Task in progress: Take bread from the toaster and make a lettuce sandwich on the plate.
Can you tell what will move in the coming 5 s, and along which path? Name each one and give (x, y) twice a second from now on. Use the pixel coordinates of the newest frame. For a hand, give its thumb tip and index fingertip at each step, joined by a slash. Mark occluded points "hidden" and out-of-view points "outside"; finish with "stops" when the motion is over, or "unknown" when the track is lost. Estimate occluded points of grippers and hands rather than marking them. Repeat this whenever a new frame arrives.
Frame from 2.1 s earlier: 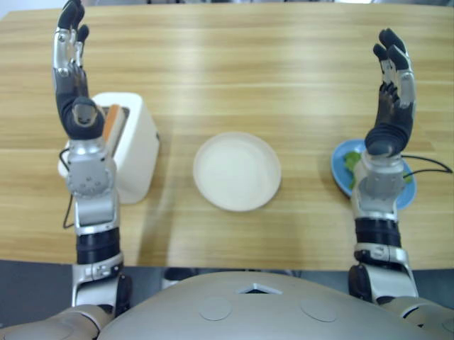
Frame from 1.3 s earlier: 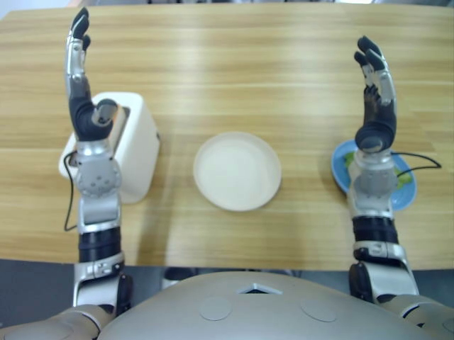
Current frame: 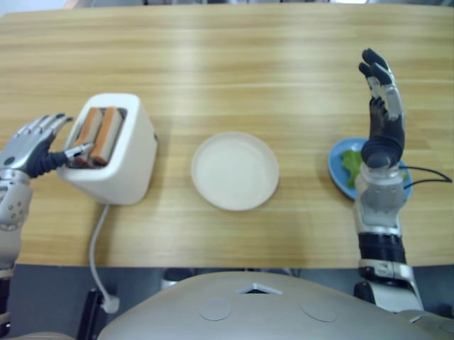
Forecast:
bread slice: (90, 138) (89, 142) (90, 130) (89, 114) (95, 87) (143, 75) (212, 110) (244, 142) (231, 151) (233, 164) (243, 159)
green lettuce leaf: (372, 170) (371, 169) (374, 171) (376, 172) (375, 171) (375, 171) (376, 172) (377, 172) (377, 173) (379, 174) (382, 176)
blue plate: (370, 172) (369, 171) (373, 174) (374, 175) (373, 175) (374, 175) (374, 175) (375, 176) (376, 176) (378, 177) (380, 178)
left robot hand: (94, 145)/(72, 119) (89, 152)/(81, 134) (90, 130)/(82, 116) (88, 101)/(79, 89) (94, 76)/(85, 60) (143, 77)/(139, 56) (213, 117)/(216, 100) (245, 152)/(254, 138) (228, 169)/(241, 153) (226, 183)/(239, 174) (235, 177)/(246, 166)
right robot hand: (379, 159)/(374, 66) (383, 161)/(379, 68) (384, 163)/(381, 68) (385, 163)/(382, 69) (384, 161)/(381, 66) (375, 153)/(371, 59) (364, 146)/(359, 55) (360, 144)/(355, 54) (360, 144)/(355, 55) (356, 146)/(348, 56) (354, 147)/(345, 57)

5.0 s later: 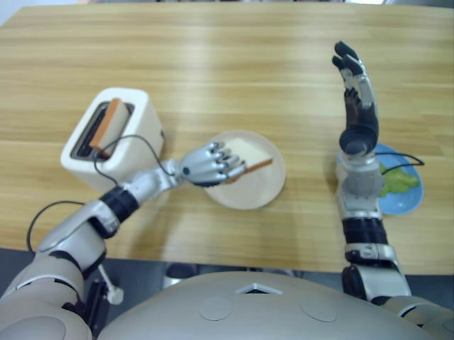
bread slice: (243, 159) (238, 161) (240, 159) (245, 171) (243, 175) (242, 175) (238, 174) stops
green lettuce leaf: (382, 176) (382, 176) (382, 176) (382, 176) (382, 176) (381, 175) (375, 171) (375, 171) (372, 169) (371, 164) (372, 161)
blue plate: (380, 178) (380, 178) (380, 178) (380, 178) (380, 178) (379, 178) (374, 173) (374, 173) (371, 171) (370, 166) (371, 164)
left robot hand: (235, 177)/(246, 166) (236, 175)/(248, 163) (239, 174)/(250, 159) (246, 190)/(261, 171) (246, 204)/(270, 162) (209, 126)/(216, 47) (0, 71)/(0, 0) (27, 92)/(16, 0) (52, 96)/(40, 0) (56, 96)/(45, 0) (58, 96)/(49, 0)
right robot hand: (354, 147)/(345, 57) (352, 147)/(342, 59) (352, 147)/(341, 59) (352, 147)/(341, 60) (353, 150)/(344, 61) (370, 150)/(363, 66) (370, 154)/(375, 106) (373, 181)/(369, 140) (362, 196)/(355, 157) (363, 191)/(358, 153) (362, 185)/(356, 148)

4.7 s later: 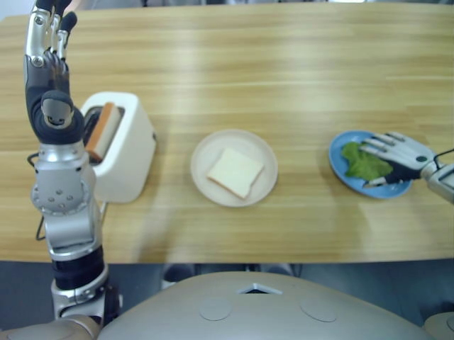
green lettuce leaf: (372, 161) (371, 161) (371, 161) (372, 161) (376, 160) (379, 162) (379, 169) (375, 166) (345, 144) (270, 135) (251, 155)
blue plate: (371, 164) (371, 164) (371, 164) (372, 163) (374, 161) (377, 161) (379, 162) (379, 162) (381, 162) stops
left robot hand: (57, 96)/(47, 0) (60, 96)/(51, 0) (62, 97)/(55, 0) (66, 98)/(59, 0) (71, 99)/(64, 0) (76, 100)/(69, 0) (84, 100)/(78, 0) (100, 99)/(94, 0) (112, 96)/(105, 0) (123, 91)/(117, 0) (131, 88)/(124, 0)
right robot hand: (363, 186)/(359, 147) (361, 185)/(354, 148) (358, 185)/(350, 148) (356, 183)/(347, 150) (355, 172)/(349, 154) (354, 163)/(350, 156) (354, 159)/(346, 151) (353, 154)/(345, 146) (328, 132)/(319, 127) (254, 123)/(245, 115) (233, 147)/(224, 142)

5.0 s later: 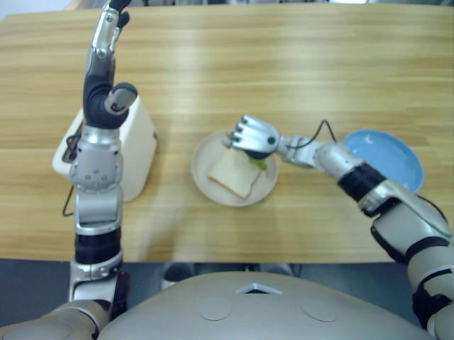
bread slice: hidden hidden hidden hidden (105, 133) (105, 133) (106, 133) (109, 131) (109, 118) (118, 103) (158, 75)
green lettuce leaf: (251, 155) (249, 168) (240, 166) stops
left robot hand: (131, 88)/(124, 0) (131, 86)/(124, 0) (135, 86)/(130, 0) (135, 84)/(118, 0) (116, 105)/(94, 41) (98, 147)/(78, 112) (112, 156)/(95, 129) (110, 141)/(98, 126) (106, 114)/(93, 101) (113, 103)/(98, 84) (155, 89)/(144, 62)
right robot hand: (233, 147)/(224, 142) (228, 164)/(221, 160) (224, 174)/(202, 152) (239, 177)/(218, 138) (278, 172)/(267, 118) (322, 163)/(327, 100) (319, 164)/(325, 101) (316, 164)/(323, 102) (316, 163)/(323, 102) (313, 162)/(320, 103) (308, 157)/(314, 98)

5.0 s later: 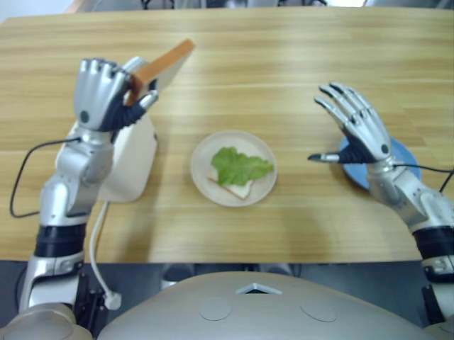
bread slice: (158, 75) (207, 122) (233, 147) (238, 158) (240, 165) (241, 168) (241, 170) (240, 172) (236, 176) (238, 178) (238, 172)
left robot hand: (155, 89)/(144, 62) (203, 137)/(204, 114) (228, 163)/(235, 144) (235, 175)/(242, 158) (238, 182)/(247, 166) (242, 187)/(252, 171) (244, 194)/(254, 175) (257, 210)/(260, 171) (216, 159)/(226, 101) (175, 188)/(189, 144) (185, 192)/(195, 160)
right robot hand: (308, 157)/(314, 98) (298, 158)/(301, 100) (292, 157)/(293, 99) (285, 165)/(281, 108) (273, 182)/(260, 132) (263, 198)/(242, 158) (265, 201)/(244, 164) (263, 199)/(241, 165) (262, 205)/(238, 169) (312, 193)/(282, 134) (294, 198)/(273, 156)

